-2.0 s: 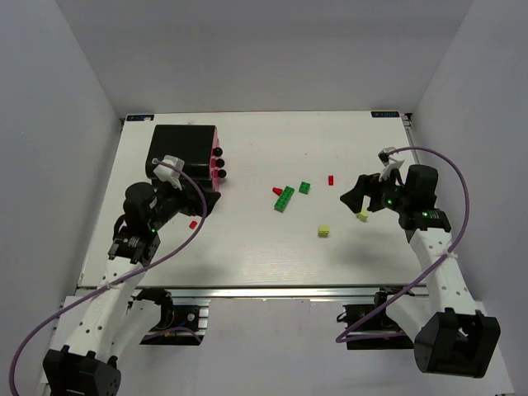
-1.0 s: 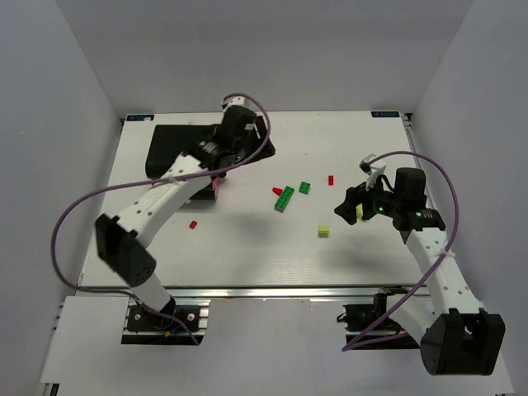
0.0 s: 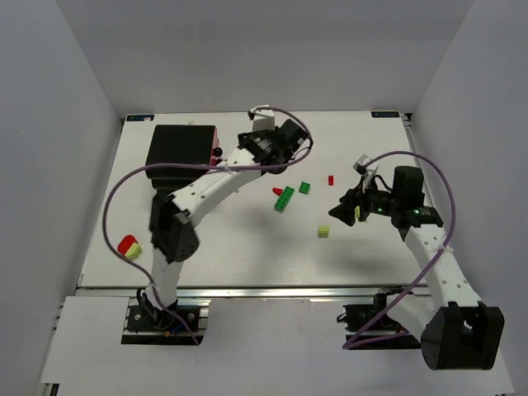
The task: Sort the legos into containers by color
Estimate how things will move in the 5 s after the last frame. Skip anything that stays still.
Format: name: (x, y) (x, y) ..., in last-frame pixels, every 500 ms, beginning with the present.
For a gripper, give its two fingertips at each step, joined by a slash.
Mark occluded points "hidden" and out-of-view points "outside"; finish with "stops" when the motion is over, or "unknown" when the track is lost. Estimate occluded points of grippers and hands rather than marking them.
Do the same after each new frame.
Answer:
pink drawer with black knob: (206, 152) (206, 152) hidden (206, 152) (206, 152) (206, 152) (206, 152) (207, 152) (213, 152) (221, 152) (222, 152)
robot's left gripper: (246, 159)/(265, 155) (207, 141)/(238, 140) (216, 174)/(245, 178) (211, 184)/(239, 187) (211, 189)/(238, 190) (211, 191)/(238, 192) (213, 191)/(240, 192) (214, 194)/(240, 194) (212, 194)/(238, 194) (210, 197)/(236, 197) (210, 204)/(236, 203)
robot's right gripper: (329, 211)/(339, 200) (283, 176)/(287, 163) (231, 157)/(239, 153) (221, 154)/(227, 153) (216, 151)/(220, 150) (215, 155)/(219, 154) (215, 153)/(218, 153) (215, 154)/(216, 154) (226, 153)/(227, 153) (235, 154)/(237, 154) (246, 160)/(251, 161)

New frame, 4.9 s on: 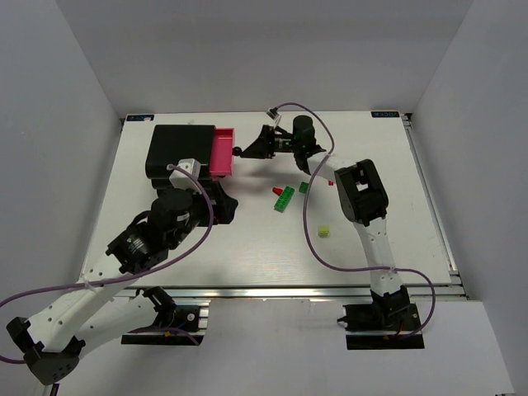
robot's left gripper: (210, 201)/(236, 201) (217, 213)/(227, 213) (197, 222)/(218, 222) (187, 225)/(202, 223) (186, 227)/(201, 225) (188, 226)/(199, 225) (187, 225)/(197, 225) (191, 225)/(197, 224) (194, 224)/(197, 224) (208, 196)/(211, 196) (228, 140)/(231, 140)
robot's right gripper: (241, 155)/(245, 155) (284, 172)/(289, 167) (302, 210)/(309, 195) (311, 204)/(313, 197) (318, 205)/(321, 195) (322, 203)/(325, 194) stops

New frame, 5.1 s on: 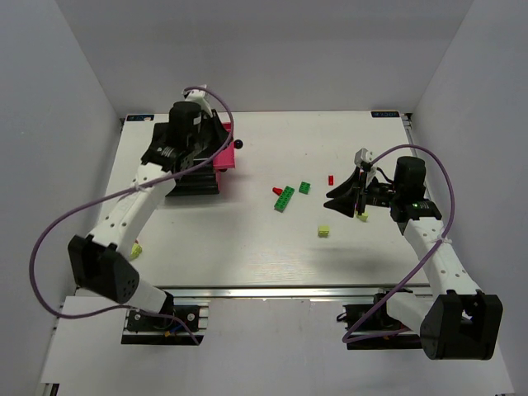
robot's left gripper: (228, 138)/(231, 138) (221, 142)/(229, 140) (229, 145)/(230, 145) (212, 192)/(229, 200) (197, 192)/(218, 203) (195, 192)/(217, 202) (193, 191)/(215, 202) (186, 191)/(210, 200) (184, 190)/(208, 199) (209, 195)/(221, 200) (264, 184)/(274, 185)
robot's right gripper: (323, 203)/(326, 194) (323, 203)/(326, 194) (327, 193)/(332, 187) (334, 161)/(348, 158) (327, 180)/(340, 177) (330, 179)/(335, 178) (316, 158)/(319, 157) (234, 128)/(237, 126) (216, 148)/(222, 144) (219, 140)/(227, 134) (311, 158)/(328, 147)

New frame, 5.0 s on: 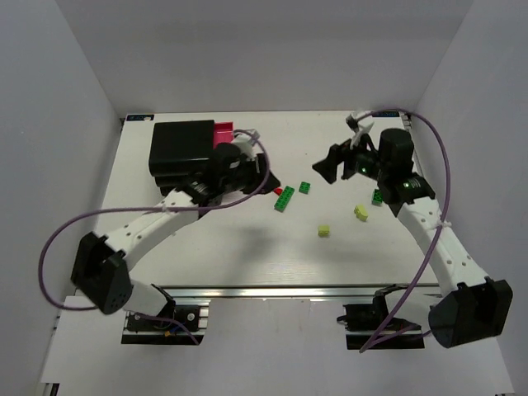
robot's left gripper: (269, 183)/(280, 184) (293, 183)/(305, 179) (281, 185)/(292, 181) (268, 186)/(280, 181) (269, 191)/(280, 186) (273, 192)/(280, 188) (276, 190)/(278, 189) (273, 163)/(276, 163) (244, 128)/(247, 128) (217, 132)/(220, 132) (212, 140)/(230, 139)
robot's right gripper: (313, 164)/(330, 153) (348, 174)/(348, 173) (348, 180)/(348, 179) stops

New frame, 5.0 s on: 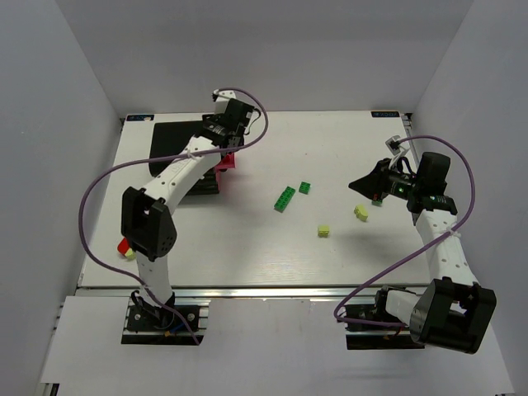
large rounded red brick: (127, 245) (127, 245) hidden (127, 245) (127, 245) (128, 244) (133, 241) (142, 229) (160, 204) (172, 183) (186, 152)
lime green brick: (133, 252) (133, 252) hidden (133, 252) (133, 252) (134, 250) (139, 246) (148, 234) (164, 209) (176, 189) (190, 160)
robot's left gripper: (211, 142)/(229, 141) (160, 189)/(179, 177) (140, 244)/(160, 223) (121, 253)/(138, 233) (120, 256)/(136, 236) (118, 260)/(133, 240) (123, 255)/(134, 240) (136, 229)/(147, 213) (160, 208)/(171, 195) (164, 184)/(171, 173) (188, 155)/(196, 144)
robot's right gripper: (349, 184)/(350, 183) (349, 184)/(349, 184) (348, 187)/(349, 186) (348, 189)/(348, 189) (347, 191)/(348, 191) (347, 193)/(347, 192) (346, 194)/(347, 194) (336, 198)/(337, 198) (302, 203)/(305, 196) (255, 191)/(260, 185) (244, 177)/(253, 169)

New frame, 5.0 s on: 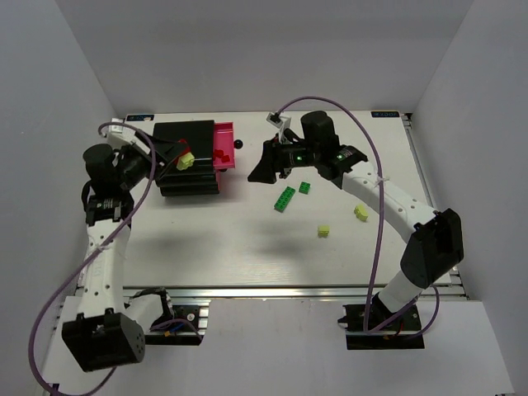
large rounded red brick: (182, 152) (227, 150) hidden hidden hidden hidden hidden hidden hidden hidden hidden
lime green brick: (186, 161) (231, 156) hidden (248, 162) (249, 161) (254, 161) (268, 161) (281, 166) (295, 177) (305, 179) (309, 179)
robot's left gripper: (179, 156)/(187, 146) (224, 152)/(238, 140) (240, 159)/(255, 147) (241, 158)/(257, 146) (241, 157)/(257, 145) (242, 157)/(258, 145) (243, 157)/(260, 146) (224, 141)/(242, 130) (218, 142)/(236, 132) stops
robot's right gripper: (247, 178)/(255, 171) (239, 173)/(254, 164) (243, 163)/(259, 157) (250, 163)/(263, 160) (247, 164)/(257, 160) (247, 162)/(253, 160) (253, 166)/(258, 163) (274, 168)/(280, 166) (291, 179)/(297, 175) (300, 181)/(306, 177) (304, 180)/(309, 177)

